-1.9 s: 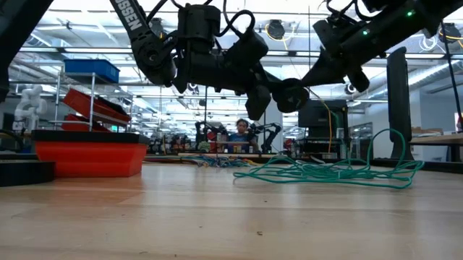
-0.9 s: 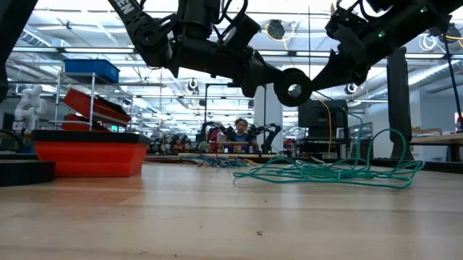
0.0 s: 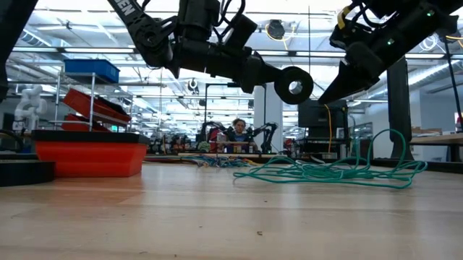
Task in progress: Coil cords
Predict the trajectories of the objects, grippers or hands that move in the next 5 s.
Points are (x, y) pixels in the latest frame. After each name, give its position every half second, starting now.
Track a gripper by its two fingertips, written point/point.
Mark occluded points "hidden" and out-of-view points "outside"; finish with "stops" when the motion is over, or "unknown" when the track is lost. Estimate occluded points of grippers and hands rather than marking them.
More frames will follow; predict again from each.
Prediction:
black spool: (294, 85) (292, 82) (292, 68) (293, 63) (293, 63) (293, 57) (294, 54) (294, 61) (293, 70) (291, 79) (287, 97)
green cord: (339, 166) (339, 165) (340, 165) (339, 164) (339, 164) (337, 164) (334, 163) (330, 163) stops
robot's left gripper: (288, 75)/(288, 75) (286, 74)/(286, 74) (285, 62)/(285, 62) (286, 58)/(286, 58) (286, 58)/(286, 58) (286, 57)/(286, 57) (285, 48)/(285, 48) (289, 49)/(289, 49) (289, 62)/(289, 62) (287, 70)/(287, 70) (282, 85)/(282, 85)
robot's right gripper: (321, 102)/(321, 103) (331, 93)/(331, 94) (332, 90)/(332, 90) (329, 100)/(329, 100) (327, 104)/(327, 104) (327, 110)/(327, 110) (299, 102)/(299, 102) (287, 97)/(287, 97) (280, 90)/(280, 90) (277, 83)/(277, 83) (284, 78)/(284, 78)

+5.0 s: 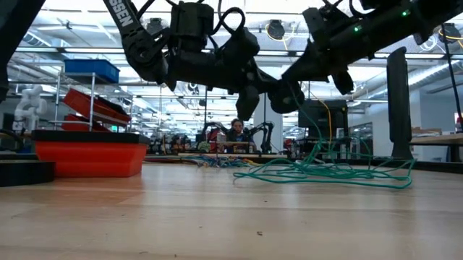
black spool: (287, 97) (291, 88) (292, 82) (291, 78) (291, 73) (291, 71) (291, 72) (291, 71) (292, 70) (294, 56) (292, 62)
robot's left gripper: (282, 85)/(282, 85) (287, 78)/(287, 78) (285, 64)/(285, 64) (283, 70)/(283, 70) (284, 65)/(284, 65) (283, 67)/(283, 67) (283, 67)/(283, 67) (284, 65)/(284, 65) (284, 65)/(284, 65) (285, 53)/(285, 53) (283, 51)/(283, 51)
robot's right gripper: (284, 78)/(284, 78) (312, 87)/(312, 87) (319, 91)/(319, 91) (330, 84)/(331, 86) (323, 90)/(324, 91) (327, 89)/(328, 90) (330, 91)/(331, 91) (325, 97)/(326, 97) (325, 98)/(326, 98) (322, 102)/(322, 102) (293, 106)/(293, 106)

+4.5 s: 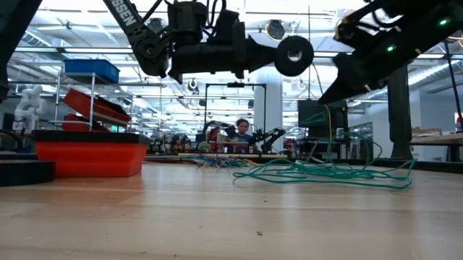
black spool: (294, 56) (292, 62) (289, 67) (286, 72) (283, 77) (279, 86) (277, 92) (276, 96) stops
green cord: (326, 159) (321, 160) (317, 161) (313, 162) (310, 162) (311, 163) (312, 164) (312, 164) stops
robot's left gripper: (285, 53)/(285, 53) (283, 51)/(283, 51) (285, 60)/(285, 60) (281, 64)/(281, 64) (277, 67)/(277, 67) (274, 76)/(274, 76) (273, 82)/(273, 82) (271, 85)/(271, 85) stops
robot's right gripper: (322, 102)/(322, 102) (293, 106)/(293, 106) (279, 98)/(279, 98) (275, 92)/(275, 92) (269, 82)/(269, 82) (277, 81)/(277, 81) (303, 82)/(303, 82) (311, 96)/(311, 96) (299, 126)/(301, 125) (273, 154)/(277, 152) (270, 147)/(275, 146)

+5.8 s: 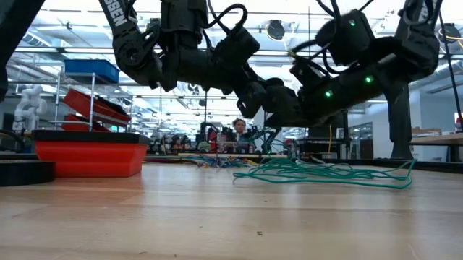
black spool: (275, 95) (276, 88) (274, 74) stops
robot's left gripper: (270, 84)/(270, 84) (271, 78)/(271, 78) (270, 63)/(270, 63) stops
robot's right gripper: (267, 123)/(273, 124) (276, 106)/(281, 108) (276, 115)/(281, 116) (288, 116)/(293, 118) (288, 118)/(292, 121) (298, 129)/(303, 132) (288, 140)/(292, 143) (284, 129)/(287, 132) (285, 128)/(289, 133) (283, 128)/(288, 136) (284, 126)/(289, 131)

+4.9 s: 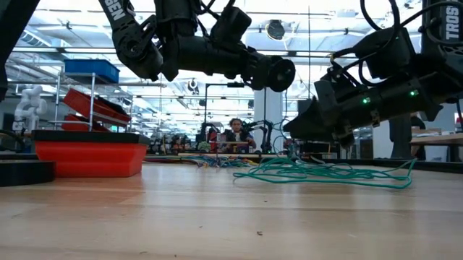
black spool: (276, 74) (277, 74) (277, 74) (276, 77) (273, 89) (273, 94) (274, 97) (279, 84) (289, 62) (283, 50) (279, 25)
green cord: (312, 162) (312, 162) (312, 162) (311, 163) (309, 163) (308, 162) (308, 164) (304, 164) (301, 163) (300, 162) (299, 159)
robot's left gripper: (271, 63)/(271, 63) (272, 64)/(272, 64) (272, 65)/(272, 65) (272, 65)/(272, 65) (271, 80)/(271, 80) (270, 86)/(270, 86) (270, 86)/(270, 86) (272, 77)/(272, 77) (282, 54)/(282, 54) (275, 55)/(275, 55) (269, 26)/(269, 26)
robot's right gripper: (285, 130)/(291, 135) (285, 125)/(288, 128) (287, 130)/(288, 131) (287, 130)/(287, 130) (263, 121)/(263, 121) (273, 94)/(273, 94) (284, 111)/(284, 111) (322, 144)/(321, 144) (313, 137)/(312, 136) (339, 127)/(337, 125) (327, 65)/(330, 66)

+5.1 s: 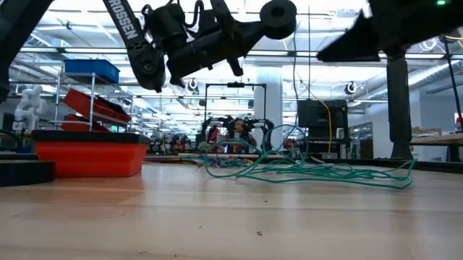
black spool: (279, 19) (283, 8) (285, 1) (285, 0) (289, 6) (291, 26) (293, 34) (295, 40) (297, 49) (300, 47) (300, 46)
robot's left gripper: (271, 23)/(271, 23) (274, 5)/(274, 5) outside outside (280, 6)/(280, 6) (279, 40)/(279, 40) (278, 30)/(278, 30) (286, 35)/(286, 35) (289, 41)/(289, 41) (291, 38)/(291, 38) (291, 37)/(291, 37)
robot's right gripper: (319, 59)/(323, 60) (303, 86)/(307, 86) (300, 101)/(304, 100) (299, 102)/(303, 101) (297, 101)/(297, 101) (292, 98)/(292, 98) (283, 110)/(283, 110) (275, 107)/(275, 107) (271, 104)/(271, 104) (291, 103)/(296, 106) (322, 78)/(330, 81)

